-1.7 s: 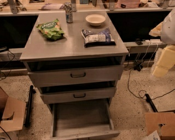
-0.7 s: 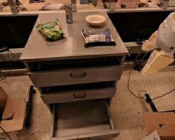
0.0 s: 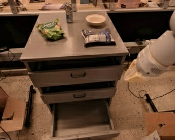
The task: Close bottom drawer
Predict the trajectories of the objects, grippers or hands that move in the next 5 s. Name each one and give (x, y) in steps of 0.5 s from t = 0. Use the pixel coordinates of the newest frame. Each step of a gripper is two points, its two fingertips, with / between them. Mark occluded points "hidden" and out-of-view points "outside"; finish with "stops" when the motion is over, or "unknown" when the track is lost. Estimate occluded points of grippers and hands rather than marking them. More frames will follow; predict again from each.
robot gripper with yellow fingers: (124, 80)/(124, 77) (120, 88)/(121, 86) (115, 95)/(115, 93) (110, 103)/(110, 101) (106, 112)/(106, 110) (103, 115)/(103, 114) (101, 119)/(101, 117) (99, 124)/(99, 122) (98, 130)/(97, 128) (98, 134)/(98, 132) (98, 136)/(98, 134)

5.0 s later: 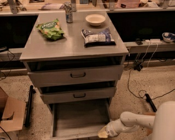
gray drawer with black handle: (82, 120) (82, 120) (82, 120) (82, 120) (82, 120) (82, 119) (82, 118) (82, 117) stops
robot gripper with yellow fingers: (98, 136)/(98, 134) (98, 138)/(98, 136) (98, 138)/(97, 137) (97, 139)/(97, 137) (95, 139)/(95, 138) (94, 139)/(93, 138) (94, 138)/(93, 136) (93, 137)/(92, 136) stops

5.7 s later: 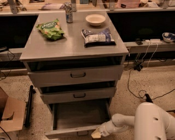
gray drawer with black handle: (81, 116) (81, 115) (81, 115) (81, 113) (81, 113) (81, 112) (81, 110) (81, 109) (81, 108) (81, 107) (81, 106)
robot gripper with yellow fingers: (92, 136)/(92, 135) (92, 136)/(92, 134) (92, 136)/(92, 134) (92, 134)/(91, 133) (92, 134)/(91, 132) (91, 133)/(91, 131) (91, 131)/(90, 129) (90, 129)/(90, 127) (90, 127)/(90, 125) (90, 126)/(89, 125) (90, 125)/(89, 123)

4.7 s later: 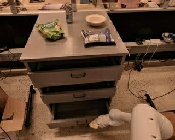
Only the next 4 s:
gray drawer with black handle: (81, 107) (81, 106) (81, 105) (81, 103) (81, 103) (81, 102) (80, 102) (80, 100) (80, 98)
robot gripper with yellow fingers: (90, 126)/(89, 124) (90, 125)/(89, 123) (89, 123)/(89, 122) (89, 121)/(89, 119) (89, 119)/(89, 118) (89, 119)/(88, 117) (89, 118)/(88, 116) (88, 118)/(88, 113) (86, 123)/(90, 108)

